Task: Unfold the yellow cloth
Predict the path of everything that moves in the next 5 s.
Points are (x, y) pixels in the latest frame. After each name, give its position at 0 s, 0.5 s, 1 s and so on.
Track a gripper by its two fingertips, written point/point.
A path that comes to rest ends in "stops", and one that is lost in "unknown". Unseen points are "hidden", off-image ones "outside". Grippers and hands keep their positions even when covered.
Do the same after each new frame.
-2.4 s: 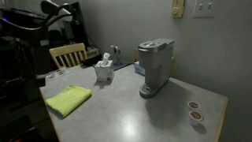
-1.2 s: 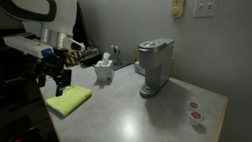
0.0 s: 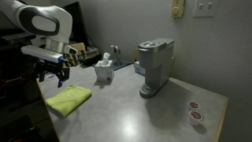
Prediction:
gripper: (60, 87)/(43, 82) (60, 87)/(44, 82) (56, 92)/(42, 88) (57, 90)/(44, 86) (64, 87)/(53, 83) (68, 88)/(58, 84) (68, 88)/(58, 84) (65, 89)/(56, 87) (65, 92)/(56, 90) (68, 94)/(59, 92) (68, 95)/(60, 93)

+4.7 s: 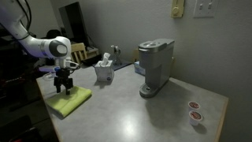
yellow cloth: (69, 99) (69, 99) (69, 99) (69, 99) (68, 99) (68, 99) (68, 101) (69, 102) (69, 103) (69, 104) (68, 106)
gripper: (68, 94)/(59, 92) (67, 95)/(61, 94) (65, 95)/(63, 95) (64, 95)/(64, 95) (63, 93)/(63, 93) (65, 92)/(64, 92) (69, 96)/(69, 96) (70, 98)/(70, 98) (72, 97)/(72, 97) (72, 99)/(72, 99) (70, 104)/(70, 104)

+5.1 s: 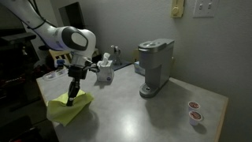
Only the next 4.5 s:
yellow cloth: (68, 106) (68, 107) (68, 107) (68, 108) (68, 109) (68, 110) (67, 112) (67, 113) (68, 114) (73, 116)
gripper: (70, 105)/(70, 105) (70, 106)/(69, 106) (69, 107)/(69, 107) (74, 106)/(74, 106) (79, 103)/(79, 103) (80, 108)/(79, 108) (72, 113)/(72, 113) (72, 116)/(71, 115) (73, 118)/(73, 118) (77, 120)/(74, 117)

